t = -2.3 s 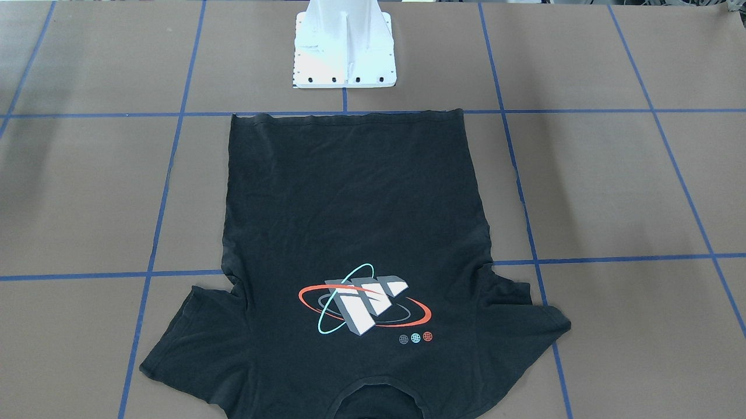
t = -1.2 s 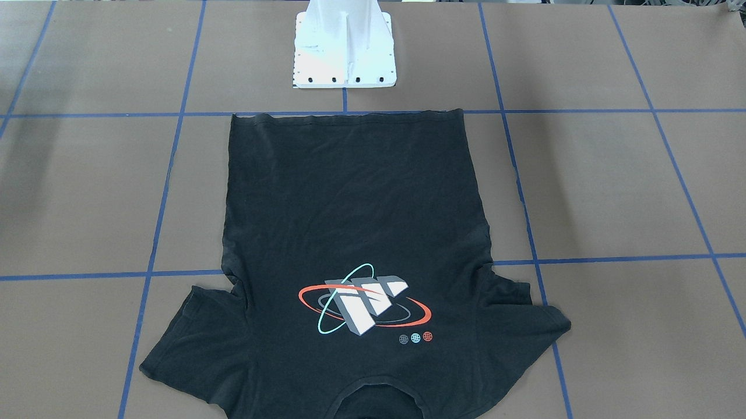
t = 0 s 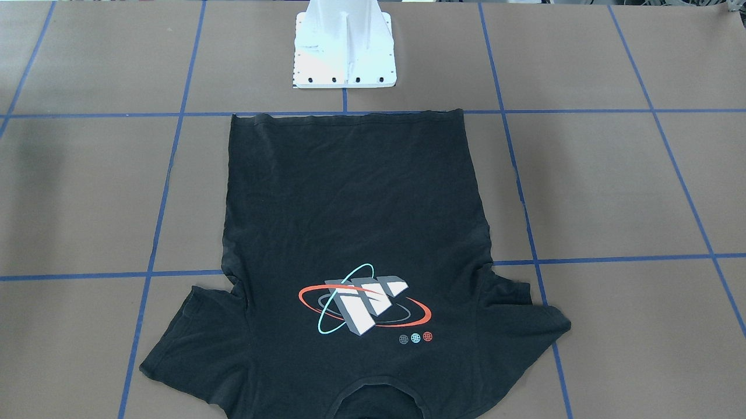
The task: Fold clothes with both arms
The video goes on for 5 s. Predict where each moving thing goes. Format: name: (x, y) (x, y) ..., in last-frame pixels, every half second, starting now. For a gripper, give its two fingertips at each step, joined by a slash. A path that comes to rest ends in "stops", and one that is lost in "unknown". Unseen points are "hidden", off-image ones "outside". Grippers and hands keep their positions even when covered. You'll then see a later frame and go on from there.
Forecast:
robot's left gripper: outside outside outside/(724, 226) outside/(702, 225) stops
robot's right gripper: outside outside (101, 298)/(43, 308) (149, 340)/(98, 349) (161, 358)/(119, 365) (157, 362)/(133, 366) (150, 365)/(137, 367) (143, 368)/(143, 368) (159, 360)/(159, 360) (241, 336)/(241, 336) (307, 323)/(307, 323)

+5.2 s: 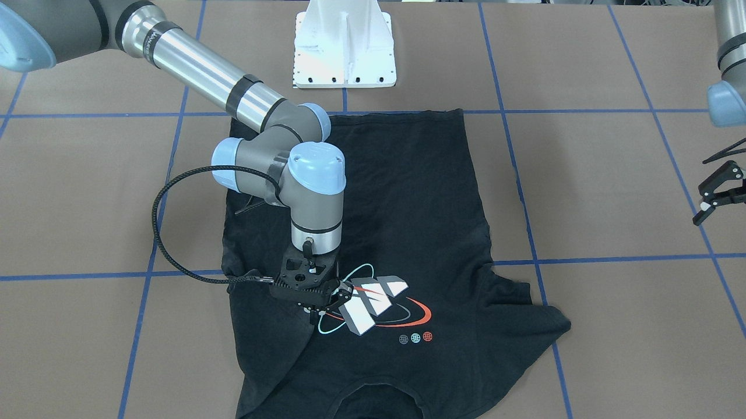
robot's left gripper: outside/(696, 225) outside/(694, 227) (710, 281)/(656, 261) (634, 319)/(587, 309) (597, 329)/(556, 325) (576, 328)/(550, 326) (562, 328)/(557, 328) (552, 326)/(551, 326) (527, 318)/(526, 318) (449, 309)/(448, 309) (431, 324)/(430, 324)
robot's right gripper: (315, 321)/(315, 321) (321, 322)/(311, 320) (307, 322)/(262, 316) (225, 300)/(169, 302) (168, 285)/(110, 293) (162, 285)/(104, 293) (165, 285)/(107, 293) stops

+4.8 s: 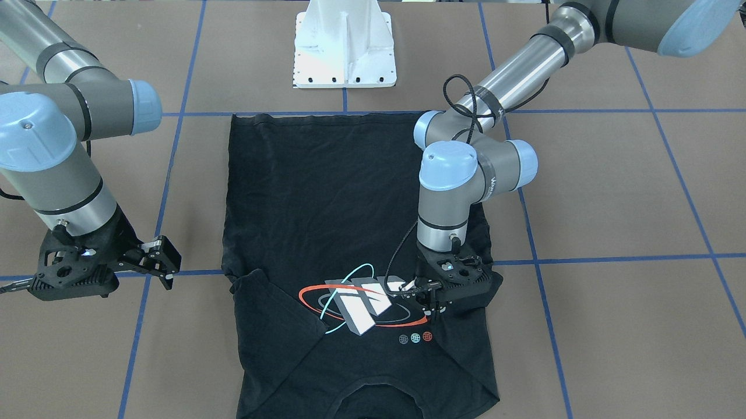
robot's left gripper: (434, 320)/(433, 320) (429, 326)/(427, 327) (453, 300)/(415, 299) (477, 224)/(433, 211) (480, 157)/(442, 143) (474, 125)/(440, 117) (471, 118)/(441, 113) (463, 120)/(447, 117) (457, 119)/(451, 117) stops
robot's right gripper: (169, 285)/(111, 292) (170, 284)/(113, 292) (180, 274)/(123, 281) (219, 210)/(170, 214) (236, 142)/(193, 144) (230, 113)/(188, 115) (231, 111)/(189, 113) (232, 111)/(190, 113) (232, 111)/(190, 113) (233, 110)/(191, 113) (241, 108)/(200, 110)

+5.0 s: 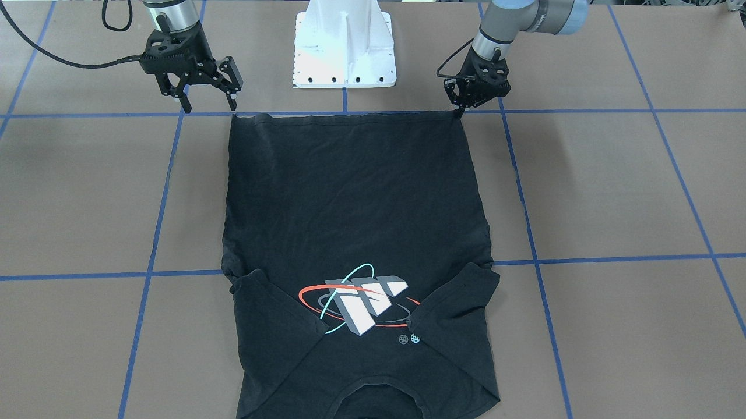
black printed T-shirt: (360, 271) (360, 271) (360, 271) (360, 271) (360, 271) (360, 270) (361, 265) (357, 205) (355, 177) (356, 182) (357, 212)
robot's left gripper: (457, 117)/(456, 117) (452, 112)/(452, 112) (451, 110)/(451, 110) (451, 110)/(451, 110) (451, 110)/(450, 110) (450, 109)/(449, 109) (447, 89)/(447, 89) (455, 37)/(455, 37) outside (464, 69)/(463, 69) (495, 150)/(494, 150)
robot's right gripper: (240, 108)/(199, 110) (246, 118)/(207, 119) (248, 117)/(218, 118) (244, 118)/(225, 118) (241, 120)/(227, 120) (234, 121)/(234, 121) (233, 112)/(232, 112) (223, 41)/(222, 41) (222, 4)/(221, 4) (231, 47)/(230, 47) (232, 103)/(231, 102)

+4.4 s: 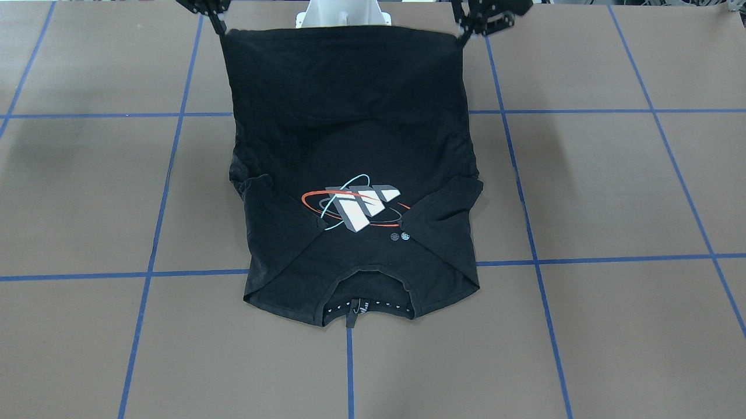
black printed T-shirt: (356, 176) (356, 206) (357, 223) (358, 231) (359, 238) (359, 241) (358, 244) stops
robot's left gripper: (460, 49)/(459, 48) (489, 141)/(488, 141) (510, 182)/(509, 182) (509, 237)/(509, 237) (508, 271)/(508, 271) (508, 283)/(508, 283) (508, 286)/(506, 285) (529, 280)/(489, 271) (531, 235)/(488, 222) (503, 190)/(468, 175) (482, 177)/(453, 164)
robot's right gripper: (224, 34)/(223, 34) (237, 93)/(236, 93) (213, 154)/(212, 154) (208, 222)/(207, 222) (207, 260)/(206, 260) (197, 285)/(196, 284) (194, 289)/(192, 289) (218, 285)/(177, 278) (224, 259)/(173, 256) (227, 253)/(176, 250) (228, 253)/(177, 250)

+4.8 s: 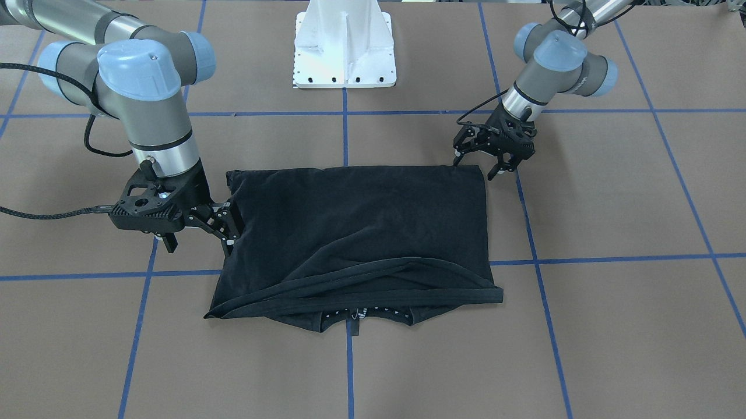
black printed T-shirt: (358, 246) (368, 247) (378, 249) (394, 256) (426, 278) (457, 299) stops
robot's left gripper: (489, 180)/(457, 166) (471, 175)/(456, 168) (470, 172)/(469, 172) (532, 220)/(530, 220) (587, 329)/(585, 329) (605, 375)/(590, 371) (681, 365)/(624, 345) (689, 351)/(631, 332) stops
robot's right gripper: (228, 253)/(177, 250) (228, 253)/(177, 250) (232, 251)/(181, 248) (238, 247)/(188, 244) (245, 243)/(195, 241) (254, 237)/(205, 236) (299, 258)/(251, 254) (356, 280)/(314, 273) (362, 271)/(330, 265) (364, 266)/(335, 261) (355, 264)/(349, 263)

